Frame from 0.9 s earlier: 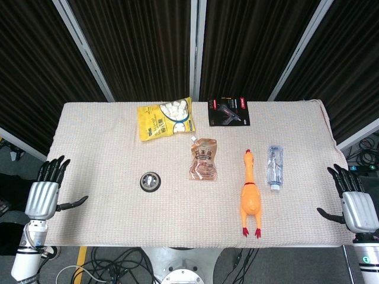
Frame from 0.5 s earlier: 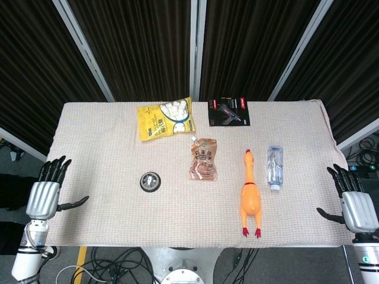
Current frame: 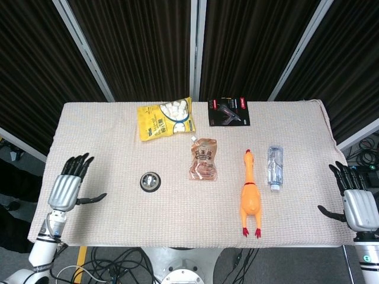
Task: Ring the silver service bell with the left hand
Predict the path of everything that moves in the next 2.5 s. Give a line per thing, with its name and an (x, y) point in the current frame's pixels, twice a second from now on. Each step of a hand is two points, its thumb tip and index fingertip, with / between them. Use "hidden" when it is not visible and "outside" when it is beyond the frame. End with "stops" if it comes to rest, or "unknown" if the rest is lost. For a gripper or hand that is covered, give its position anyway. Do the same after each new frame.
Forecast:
left robot hand: (106, 194)/(94, 157) (147, 196)/(143, 161) (159, 198)/(155, 164) (167, 201)/(163, 168) stops

